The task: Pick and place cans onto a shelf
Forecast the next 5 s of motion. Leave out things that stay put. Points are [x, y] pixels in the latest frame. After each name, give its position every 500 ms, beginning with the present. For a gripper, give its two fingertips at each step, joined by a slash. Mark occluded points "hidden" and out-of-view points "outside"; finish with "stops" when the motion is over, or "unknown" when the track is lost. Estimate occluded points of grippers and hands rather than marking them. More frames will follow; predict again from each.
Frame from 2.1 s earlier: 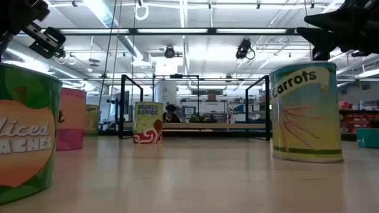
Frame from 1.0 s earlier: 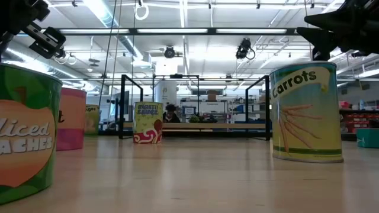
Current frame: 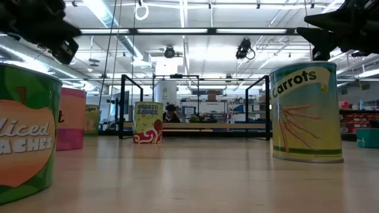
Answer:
pink can: [62, 119] [62, 119] [62, 119] [66, 118] [74, 87] [108, 71] [156, 79] [158, 102] [153, 108] stops
robot's left gripper: [82, 37]/[79, 35] [62, 65]/[38, 52] [52, 93]/[1, 79] [77, 112]/[40, 112] [69, 116]/[49, 117] [144, 58]/[146, 50] [153, 83]/[156, 82] [156, 102]/[157, 104] [154, 107]/[151, 110] stops

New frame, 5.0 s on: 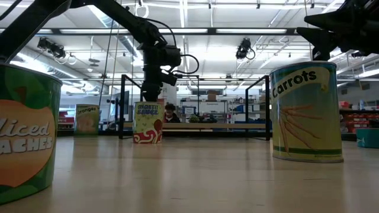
spaghetti sauce can: [148, 122] [148, 122] [148, 122] [148, 122] [148, 122] [148, 122] [148, 122] [148, 122] [148, 122] [148, 112] [157, 76]
robot's left gripper: [155, 106]/[153, 111] [157, 97]/[156, 101] [156, 101]/[155, 105] [151, 100]/[150, 103] [157, 78]/[162, 75] [157, 77]/[160, 71] [148, 82]/[156, 75] [152, 88]/[166, 82] [143, 106]/[160, 105] [135, 117]/[148, 117] [159, 62]/[164, 59]
robot's right gripper: [304, 21]/[297, 31] [308, 18]/[300, 28] stops

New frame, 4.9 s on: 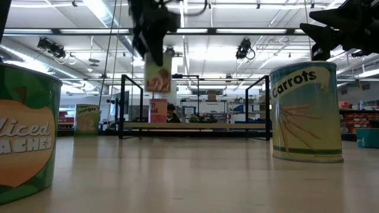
spaghetti sauce can: [158, 72] [153, 89] [151, 107] stops
robot's left gripper: [153, 70]/[159, 66] [155, 84]/[150, 84] [152, 99]/[147, 101] [154, 100]/[149, 103] [150, 99]/[146, 103] [152, 98]/[149, 101] [152, 96]/[148, 99] [152, 77]/[150, 78] [140, 6]/outside outside outside
robot's right gripper: [310, 17]/[301, 27] [310, 17]/[301, 27] [310, 17]/[301, 27] [310, 17]/[301, 27] [310, 17]/[301, 27] [310, 17]/[301, 27] [310, 17]/[301, 27] [310, 17]/[301, 27] [310, 17]/[301, 27] [310, 11]/[301, 22] outside

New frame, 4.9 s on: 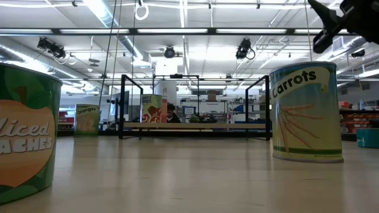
carrots can: [306, 112] [306, 112] [306, 112] [306, 112] [304, 112] [301, 112] [249, 89] [204, 76] [190, 96] [182, 109] [181, 109]
robot's left gripper: outside outside outside outside outside [128, 0]/outside [130, 12]/[133, 1] [111, 6]/[117, 1] [103, 16]/[110, 15] [107, 18]/[114, 17] [103, 27]/[115, 24]
robot's right gripper: outside/[308, 1] outside outside outside/[327, 9] [354, 34]/[276, 61] [341, 87]/[272, 96] [289, 66]/[251, 72] [210, 71]/[210, 71] [185, 91]/[195, 93] [178, 103]/[190, 105] [177, 99]/[191, 102]

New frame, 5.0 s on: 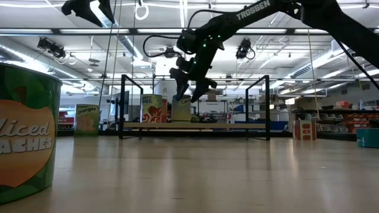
oranges can: [86, 120] [86, 120] [86, 120] [86, 120] [88, 120] [85, 118] [88, 118] [99, 120] [104, 121] stops
robot's left gripper: [103, 27]/[115, 24] [76, 44]/[92, 44] [67, 85]/[89, 84] [71, 100]/[93, 99] [76, 110]/[88, 109] [75, 108]/[75, 108] [80, 66]/[80, 66] [82, 69]/[85, 69] [86, 94]/[105, 90] [89, 109]/[110, 105] [97, 110]/[100, 110]
robot's right gripper: [177, 99]/[191, 102] [183, 68]/[196, 73] [182, 57]/[195, 63] [189, 64]/[200, 67] [195, 67]/[205, 70] [197, 64]/[206, 67] [194, 30]/[204, 38] [199, 13]/[207, 27] [204, 21]/[213, 33] [204, 31]/[214, 39] [210, 38]/[220, 44]

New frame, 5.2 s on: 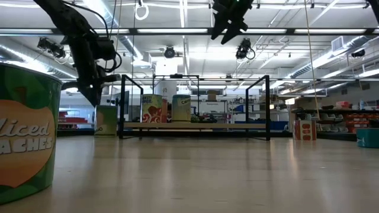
oranges can: [106, 121] [98, 110] [111, 50] [130, 2] hidden hidden hidden hidden hidden [171, 38] [187, 102]
robot's left gripper: [95, 111]/[95, 110] [91, 94]/[91, 94] [96, 37]/[96, 37] outside outside outside outside outside outside outside outside
robot's right gripper: [211, 39]/[220, 43] [211, 8]/[215, 10] outside outside outside outside outside outside outside [175, 30]/[176, 35] [187, 95]/[188, 95]

